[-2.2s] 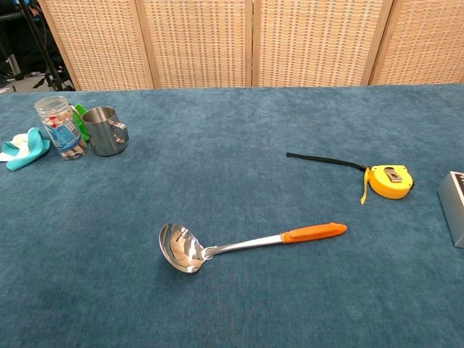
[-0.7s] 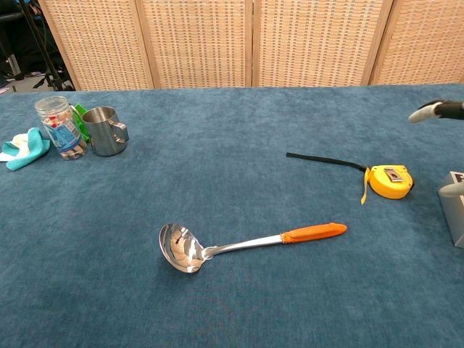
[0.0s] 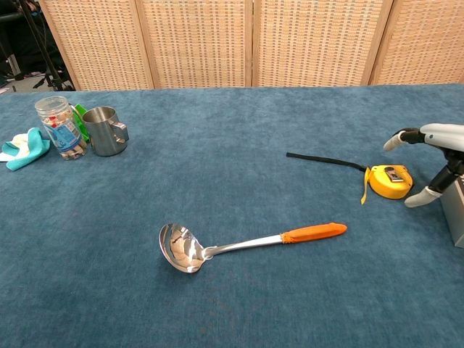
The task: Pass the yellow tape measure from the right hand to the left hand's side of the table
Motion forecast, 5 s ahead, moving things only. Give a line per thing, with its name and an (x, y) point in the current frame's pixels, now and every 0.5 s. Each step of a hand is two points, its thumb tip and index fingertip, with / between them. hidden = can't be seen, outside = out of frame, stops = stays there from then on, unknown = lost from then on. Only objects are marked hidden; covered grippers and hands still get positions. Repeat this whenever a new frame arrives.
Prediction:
yellow tape measure: (390, 181) (392, 184) (396, 189) (399, 188) (370, 164) (322, 149) (266, 151) (227, 149) (200, 163) (183, 191) (182, 192)
right robot hand: (407, 204)/(385, 148) (404, 207)/(386, 159) (397, 210)/(385, 173) (397, 206)/(392, 172) (369, 183)/(362, 148) (321, 169)/(314, 133) (264, 169)/(259, 134) (223, 166)/(222, 132) (199, 168)/(197, 135) (196, 175)/(188, 140) (264, 160)/(249, 120)

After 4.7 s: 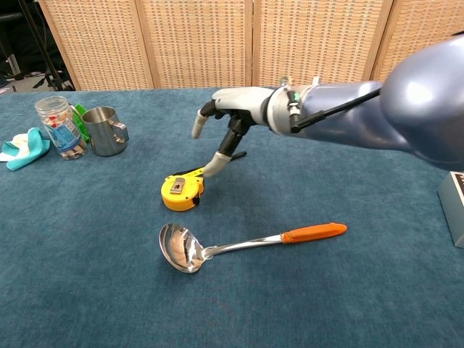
left robot hand: outside outside outside outside (0, 183)/(41, 115) (54, 188)/(93, 119) (103, 192)/(140, 126) (135, 201)/(173, 139) (152, 208)/(187, 153) (165, 212)/(194, 167) (167, 206)/(187, 173)
right robot hand: (205, 173)/(195, 137) (303, 152)/(285, 108) outside outside outside outside outside outside outside outside outside

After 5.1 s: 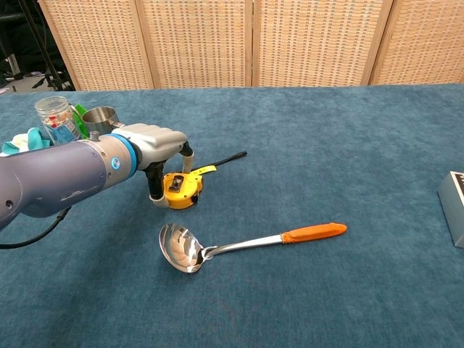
yellow tape measure: (181, 190) (172, 175) (134, 162) (68, 158) (28, 163) (14, 165) (8, 164) (14, 164) (23, 163) (25, 170) (29, 173)
left robot hand: (167, 205)/(186, 174) (157, 190)/(177, 159) (119, 178)/(141, 146) (51, 174)/(76, 142) (11, 179)/(35, 147) (0, 180)/(20, 149) (0, 180)/(14, 149) (1, 179)/(19, 149) (9, 178)/(27, 149) (10, 184)/(31, 155) (15, 186)/(38, 153)

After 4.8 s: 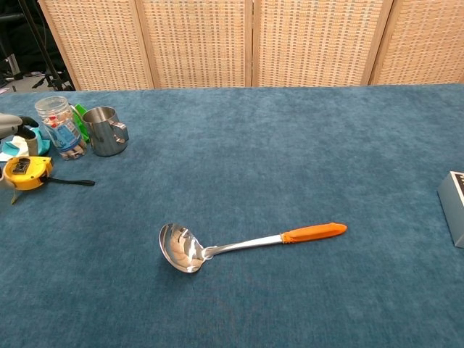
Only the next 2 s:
steel mug: (105, 131) (107, 131) (112, 130) (116, 129) (116, 129)
left robot hand: (12, 188)/(34, 157) (21, 182)/(47, 146) (23, 167)/(54, 123) (17, 149)/(52, 99) outside

